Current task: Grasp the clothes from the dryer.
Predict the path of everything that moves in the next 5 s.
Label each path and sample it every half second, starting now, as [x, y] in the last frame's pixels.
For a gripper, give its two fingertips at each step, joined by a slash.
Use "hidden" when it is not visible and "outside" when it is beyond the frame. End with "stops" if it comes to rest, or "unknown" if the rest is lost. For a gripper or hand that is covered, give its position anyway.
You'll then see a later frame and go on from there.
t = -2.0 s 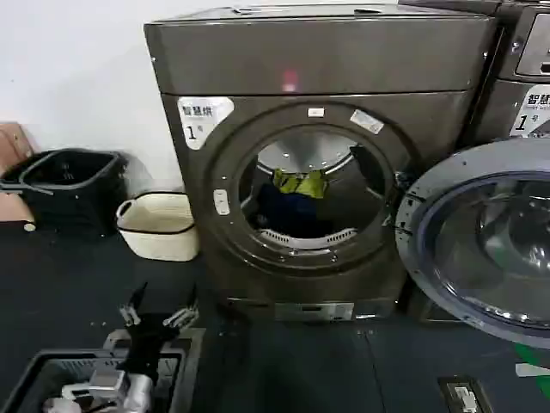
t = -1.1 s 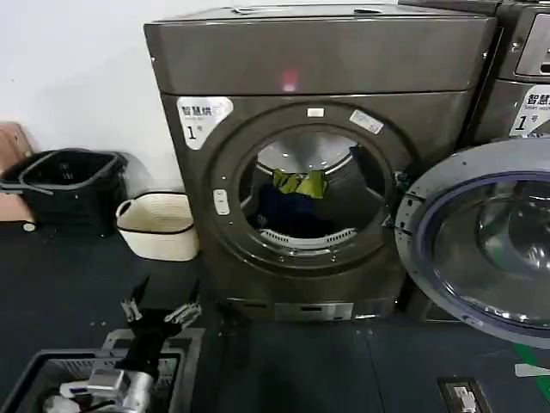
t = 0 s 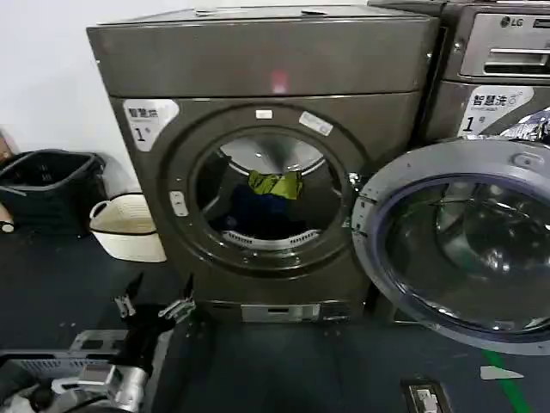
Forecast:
dark blue garment: [260, 211] [252, 212] [240, 213] [235, 216] [231, 218] [230, 222] [230, 232] stops
black two-finger gripper: [143, 272]/[192, 274] [143, 270]/[192, 272] [145, 270]/[194, 272] [149, 270]/[198, 272] [152, 270]/[201, 272] [154, 268]/[203, 271] [155, 267]/[203, 269] [157, 261]/[204, 263] [176, 233]/[217, 233] [201, 202]/[235, 203] [228, 195]/[255, 205]

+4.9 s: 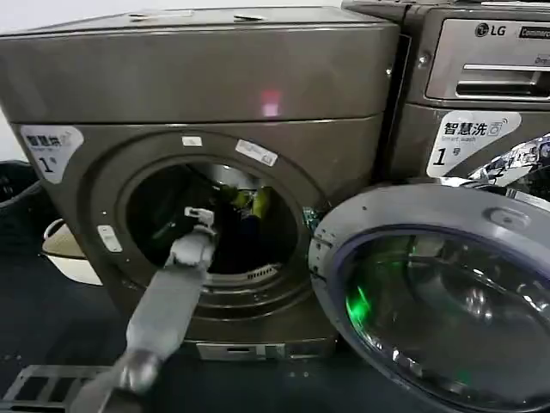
dark blue garment: [229, 236] [229, 236] [229, 236] [229, 236] [229, 236] [229, 236] [231, 236] [238, 231] [242, 219] [239, 210] [229, 208]
black two-finger gripper: [224, 189]/[254, 196] [244, 217]/[257, 241] [238, 229]/[240, 254] [238, 236]/[238, 256] [238, 242]/[238, 252] [236, 245]/[236, 250] [238, 237]/[239, 241] [248, 218]/[250, 221] [237, 197]/[240, 199] [223, 183]/[228, 183] [211, 180]/[216, 179]

